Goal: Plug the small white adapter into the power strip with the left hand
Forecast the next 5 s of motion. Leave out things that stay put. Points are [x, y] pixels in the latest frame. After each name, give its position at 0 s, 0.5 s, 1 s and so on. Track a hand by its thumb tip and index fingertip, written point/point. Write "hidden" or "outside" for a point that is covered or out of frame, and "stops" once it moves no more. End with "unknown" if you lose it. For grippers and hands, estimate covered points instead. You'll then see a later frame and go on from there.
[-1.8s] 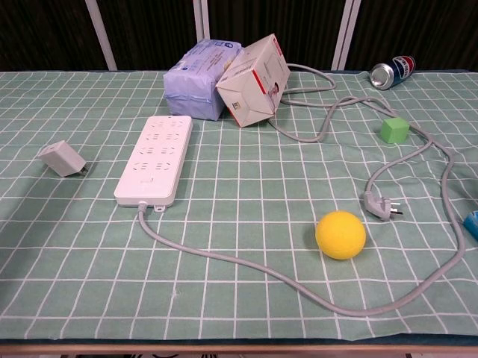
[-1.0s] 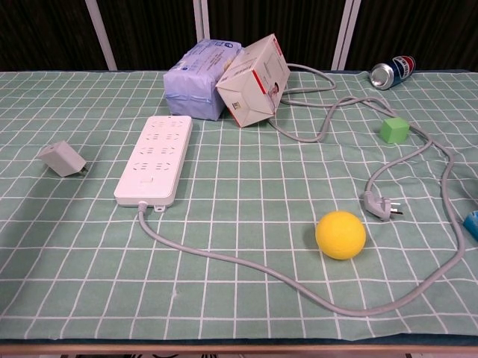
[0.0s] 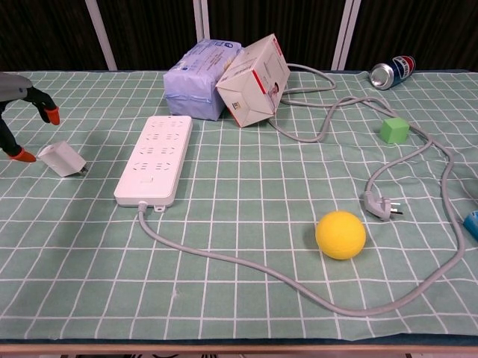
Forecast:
small white adapter: [63, 159] [63, 159] [63, 159] [64, 159] [68, 159] [76, 133] [87, 108] [111, 99] [127, 116] [134, 123] [136, 129]
robot hand: [34, 160]/[57, 123] [54, 166]/[72, 140] [61, 171]/[75, 150] [58, 167]/[70, 148] [64, 163]/[74, 148] [73, 137]/[82, 121] [84, 113]/[93, 95] [111, 104]/[119, 86] [126, 121]/[135, 104] [133, 128]/[142, 111] [134, 134]/[143, 117]

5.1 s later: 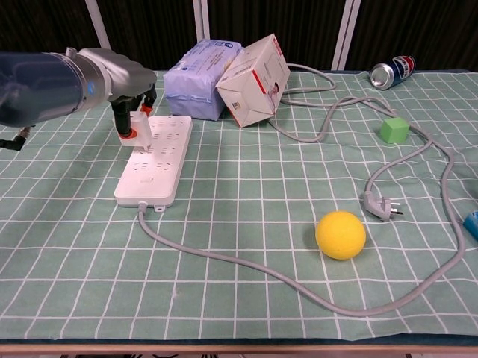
small white adapter: [136, 130] [137, 131] [138, 133] [140, 135] [142, 137] [142, 138] [142, 138] [144, 139] [141, 140] stops
robot hand: [134, 135]/[143, 118] [135, 137]/[145, 120] [137, 138]/[146, 122] [139, 140]/[149, 124] [142, 142]/[153, 126] [144, 144]/[155, 128] [145, 146]/[157, 130] [147, 148]/[160, 133] [145, 151]/[158, 136] [146, 148]/[165, 130] [134, 143]/[164, 106]

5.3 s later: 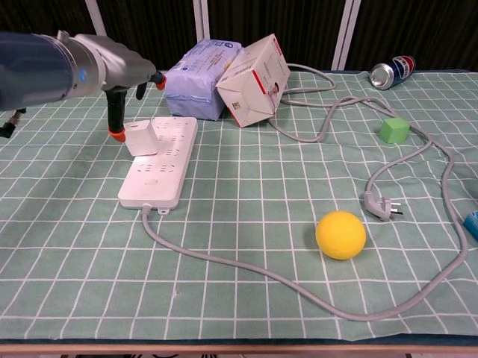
robot hand: [123, 139]/[161, 88] [131, 107]/[138, 90] [136, 115]/[133, 109] [168, 107]/[163, 102] [182, 105]/[176, 101] [174, 116]/[168, 113] [175, 123]/[170, 120] [179, 128]/[174, 126] [184, 132]/[179, 129] [187, 135]/[181, 132] [188, 135]/[183, 132]

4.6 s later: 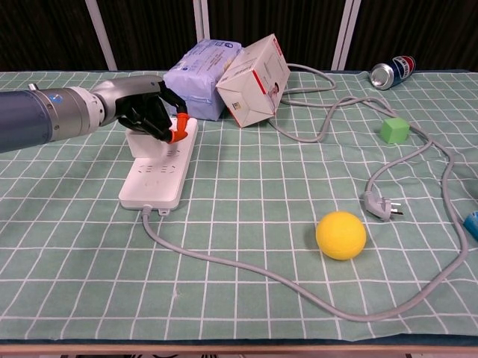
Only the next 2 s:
robot hand: [185, 135]/[180, 132] [189, 135]/[184, 132] [187, 119]/[182, 115] outside outside

